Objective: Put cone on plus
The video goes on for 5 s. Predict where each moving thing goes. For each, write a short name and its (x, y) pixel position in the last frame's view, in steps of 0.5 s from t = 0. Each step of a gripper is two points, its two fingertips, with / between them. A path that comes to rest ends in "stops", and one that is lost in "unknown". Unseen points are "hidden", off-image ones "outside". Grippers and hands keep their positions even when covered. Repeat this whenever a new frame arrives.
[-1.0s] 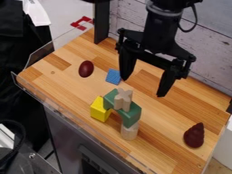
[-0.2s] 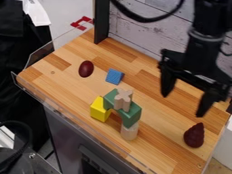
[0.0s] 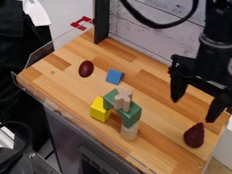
dark brown swirled cone: (194, 136) (194, 136) (194, 136) (193, 135) (191, 110) (166, 66) (131, 60) (122, 80) (120, 86) (124, 83) (125, 84)
black robot gripper: (175, 102)/(209, 122) (177, 109)/(210, 129) (178, 117)/(210, 137) (181, 126)/(203, 138) (181, 108)/(198, 116) (156, 63)/(173, 71) (120, 55)/(138, 61) (110, 76)/(128, 80) (108, 83)/(126, 86) (112, 81)/(130, 83) (110, 80)/(135, 84)

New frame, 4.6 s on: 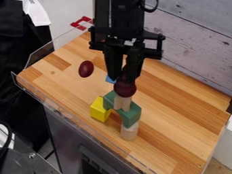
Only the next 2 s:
black robot gripper: (113, 80)/(131, 82) (109, 80)/(136, 84) (104, 79)/(141, 86) (96, 62)/(131, 72) (87, 45)/(122, 57)

